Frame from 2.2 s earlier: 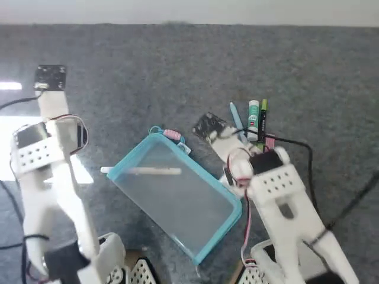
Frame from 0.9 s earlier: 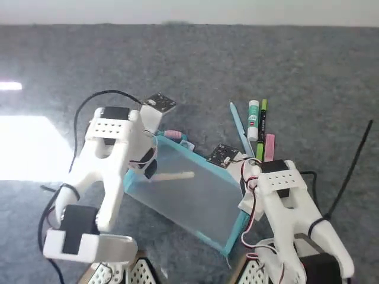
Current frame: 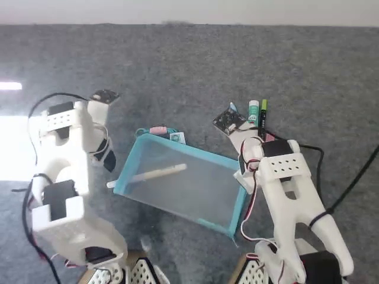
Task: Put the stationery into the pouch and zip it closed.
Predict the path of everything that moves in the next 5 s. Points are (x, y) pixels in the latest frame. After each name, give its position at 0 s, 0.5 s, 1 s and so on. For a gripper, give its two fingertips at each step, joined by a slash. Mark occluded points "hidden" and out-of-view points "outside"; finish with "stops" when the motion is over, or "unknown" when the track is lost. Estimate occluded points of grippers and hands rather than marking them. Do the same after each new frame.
translucent pouch with blue zipper: (182, 185) (189, 189) (215, 191) (233, 190) (237, 184) (216, 152) (203, 121) (225, 136) (216, 127) (195, 103) (186, 108)
left gripper: (95, 163)/(111, 172) (118, 171)/(127, 179) (167, 168)/(174, 174) (205, 163)/(211, 169) (224, 154)/(230, 160) (213, 122)/(219, 126) (203, 108)/(210, 111) (226, 141)/(232, 146) (215, 129)/(221, 134) (187, 89)/(194, 91) (165, 107)/(174, 110)
right gripper: (240, 181)/(247, 172) (246, 199)/(252, 190) (247, 190)/(254, 184) (248, 179)/(257, 174) (255, 170)/(264, 165) (264, 167)/(272, 164) (267, 162)/(275, 158) (268, 156)/(276, 151) (261, 153)/(268, 149) (263, 157)/(271, 153) (263, 160)/(271, 156)

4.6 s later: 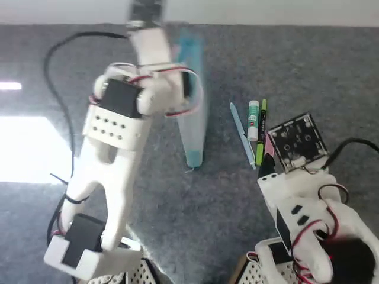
translucent pouch with blue zipper: (190, 98) (185, 111) (179, 124) (176, 132) (176, 132) (176, 132) (176, 137) (176, 138) (176, 138) (177, 137) (179, 132)
left gripper: (181, 80)/(188, 80) (161, 114)/(171, 117) (141, 147)/(153, 153) (125, 161)/(139, 168) (114, 144)/(130, 149) (104, 126)/(122, 130) (89, 124)/(105, 129) (89, 129)/(104, 139) (103, 142)/(116, 161) (115, 140)/(126, 164) (116, 135)/(128, 159)
right gripper: (264, 158)/(272, 154) (263, 160)/(270, 156) (261, 163)/(269, 159) (249, 165)/(256, 161) (220, 169)/(226, 163) (191, 172)/(197, 165) (192, 184)/(197, 176) (197, 193)/(202, 184) stops

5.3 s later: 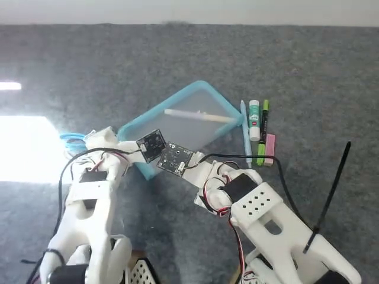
translucent pouch with blue zipper: (180, 130) (190, 122) (195, 114) (194, 112) (194, 112) (194, 112) (194, 112) (194, 111) (197, 110) (202, 103) (194, 101)
white pen: (200, 116) (209, 108) (214, 101) (213, 101) (213, 101) (213, 101) (213, 100) (214, 100) (215, 98) (219, 89) (219, 83)
light blue pen: (246, 134) (250, 128) (252, 125) stops
green and white glue stick: (254, 121) (260, 119) (263, 118) stops
left gripper: (115, 132)/(127, 157) (133, 129)/(141, 149) (143, 126)/(150, 142) (139, 121)/(148, 137) (139, 120)/(146, 137) (139, 118)/(145, 136) (138, 116)/(145, 135) (138, 115)/(145, 134) (144, 111)/(151, 131) (163, 110)/(169, 132) (167, 110)/(172, 129)
right gripper: (198, 194)/(203, 185) (198, 194)/(203, 185) (198, 194)/(203, 185) (203, 188)/(208, 179) (216, 172)/(222, 165) (229, 156)/(236, 151) (231, 153)/(238, 148) stops

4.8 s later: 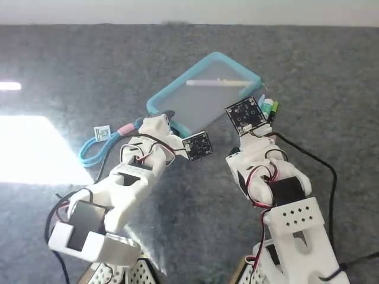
translucent pouch with blue zipper: (203, 98) (181, 106) (160, 114) (141, 121) (145, 121) (146, 118) (185, 157) (208, 180) (208, 180) (196, 180) (178, 180)
white pen: (219, 83) hidden hidden hidden hidden hidden hidden (194, 166) (194, 166) (183, 166) (167, 167)
left gripper: (174, 112)/(179, 133) (157, 107)/(162, 124) (139, 103)/(146, 115) (124, 99)/(131, 108) (130, 93)/(137, 99) (131, 90)/(140, 93) (125, 120)/(142, 125) (125, 143)/(146, 149) (136, 156)/(155, 161) (139, 161)/(156, 168) (123, 154)/(139, 161)
right gripper: (230, 153)/(237, 148) (234, 147)/(241, 142) (237, 142)/(244, 137) (245, 125)/(252, 121) (194, 102)/(200, 98) (189, 89)/(193, 82) (237, 107)/(244, 101) (270, 142)/(278, 135) (269, 184)/(276, 175) (246, 195)/(252, 186) (225, 202)/(231, 193)

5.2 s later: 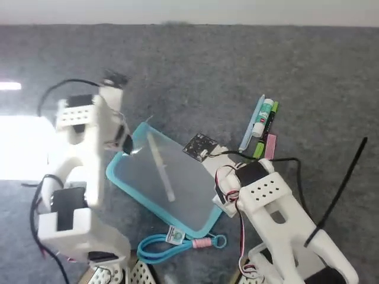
translucent pouch with blue zipper: (172, 180) (172, 180) (169, 179) (166, 179) (159, 177) (152, 172) (154, 163) (155, 152) (154, 137) (152, 140) (152, 140)
white pen: (161, 167) (161, 167) (156, 167) (152, 167) (144, 167) (141, 161) (150, 151) (155, 148) hidden hidden hidden
left gripper: (114, 149)/(130, 155) (95, 143)/(113, 147) (93, 144)/(110, 149) (91, 145)/(108, 151) (90, 147)/(107, 152) (91, 149)/(109, 155) (85, 142)/(105, 146) (85, 131)/(108, 147) (110, 138)/(134, 183) (136, 131)/(153, 176) (158, 124)/(168, 167)
right gripper: (218, 205)/(224, 196) (227, 199)/(233, 190) (226, 195)/(231, 176) (225, 192)/(229, 163) (218, 188)/(221, 157) (211, 182)/(213, 161) (213, 176)/(217, 164) (212, 171)/(218, 164) (213, 155)/(219, 149) (208, 168)/(213, 162) (203, 179)/(209, 172)

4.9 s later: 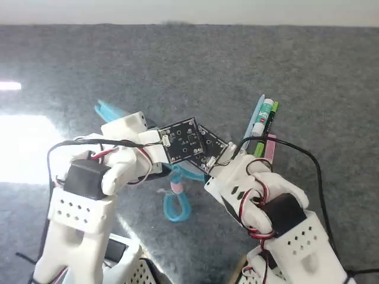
translucent pouch with blue zipper: (151, 142) (154, 133) (164, 127) (162, 127) (158, 128) stops
left gripper: (156, 124)/(168, 169) (162, 124)/(168, 156) (165, 124)/(169, 139) (161, 130)/(165, 140) (154, 136)/(159, 145) (153, 142)/(158, 149) (153, 146)/(158, 152) stops
right gripper: (203, 179)/(208, 172) (204, 180)/(210, 173) (213, 170)/(219, 163) (239, 151)/(248, 146) (269, 131)/(281, 126) (263, 120)/(279, 116) (253, 112)/(272, 109) (255, 110)/(275, 109) (268, 116)/(286, 118) (273, 119)/(290, 122) (266, 122)/(282, 123)

